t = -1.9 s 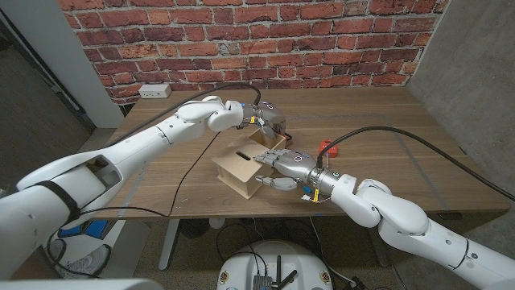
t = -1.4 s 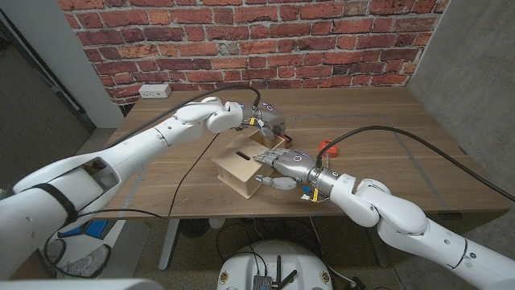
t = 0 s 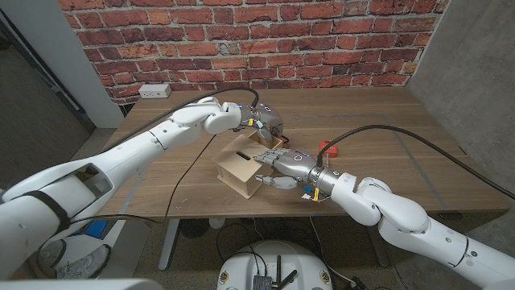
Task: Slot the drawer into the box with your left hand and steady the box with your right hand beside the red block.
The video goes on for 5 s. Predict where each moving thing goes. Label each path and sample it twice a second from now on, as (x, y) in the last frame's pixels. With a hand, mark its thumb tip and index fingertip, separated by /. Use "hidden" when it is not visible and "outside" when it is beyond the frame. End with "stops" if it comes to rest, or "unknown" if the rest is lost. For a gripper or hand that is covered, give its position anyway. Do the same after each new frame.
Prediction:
left robot hand: (270, 141)/(280, 139) (270, 141)/(279, 139) (268, 141)/(278, 140) (267, 143)/(276, 141) (266, 143)/(275, 141) (265, 143)/(274, 139) (265, 139)/(274, 136) (266, 135)/(275, 132) (267, 131)/(276, 129) (269, 127)/(275, 127) (272, 125)/(276, 127)

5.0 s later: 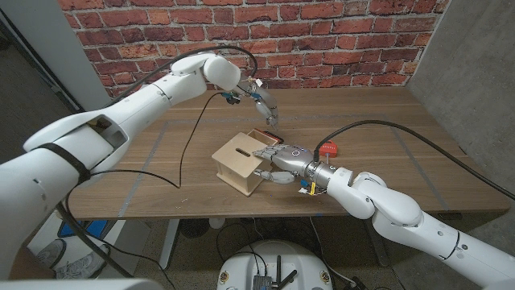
left robot hand: (272, 125)/(276, 127) (272, 123)/(277, 126) (272, 123)/(277, 126) (273, 123)/(277, 126) (273, 123)/(278, 127) (274, 125)/(278, 130) (274, 127)/(278, 133) (273, 129)/(277, 135) stops
right robot hand: (254, 172)/(253, 153) (254, 172)/(253, 153) (254, 172)/(252, 153) (255, 174)/(251, 154) (255, 175)/(250, 155) (255, 176)/(248, 156) (255, 178)/(247, 159) stops

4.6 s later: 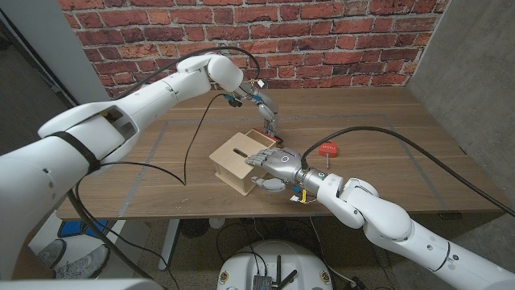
robot's left hand: (273, 134) (272, 134) (272, 134) (272, 135) (272, 138) (273, 138) (272, 139) (272, 140) (271, 141) stops

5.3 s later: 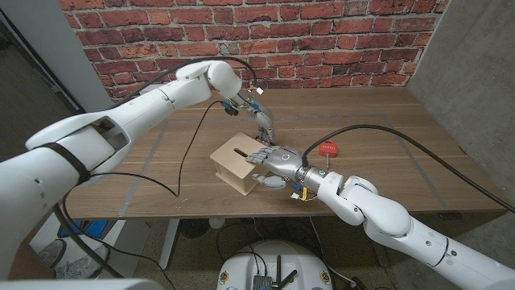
left robot hand: (266, 135)/(270, 144) (265, 136)/(268, 145) (265, 136)/(267, 146) (264, 136)/(267, 146) (264, 136)/(266, 146) (265, 135)/(267, 145) (266, 132)/(268, 143) (267, 128)/(267, 139) (268, 124)/(266, 135) (267, 119)/(266, 130) (265, 112)/(265, 123)
right robot hand: (253, 176)/(245, 160) (252, 176)/(244, 159) (251, 176)/(244, 159) (251, 175)/(244, 159) (251, 175)/(244, 159) (252, 175)/(245, 159) (253, 175)/(245, 158) (254, 173)/(245, 156) (256, 171)/(245, 154) (259, 165)/(249, 147) (263, 154)/(256, 135)

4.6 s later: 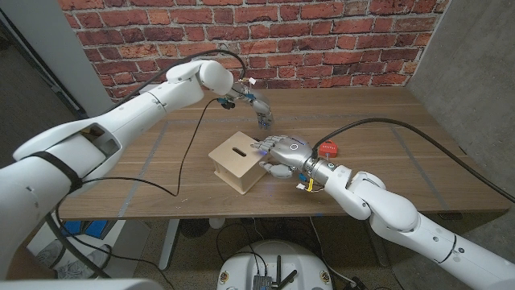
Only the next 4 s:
left robot hand: (267, 118)/(266, 129) (265, 111)/(264, 122) (263, 104)/(263, 114) (257, 98)/(261, 107) (251, 92)/(257, 100) (241, 91)/(249, 96) (233, 92)/(241, 91) (227, 94)/(232, 90) (223, 97)/(225, 89)
right robot hand: (260, 164)/(250, 145) (264, 151)/(258, 133) (267, 139)/(266, 120) (274, 131)/(275, 113) (282, 124)/(286, 107) (290, 117)/(294, 102) (298, 111)/(303, 98) (305, 106)/(311, 95) (311, 101)/(317, 93)

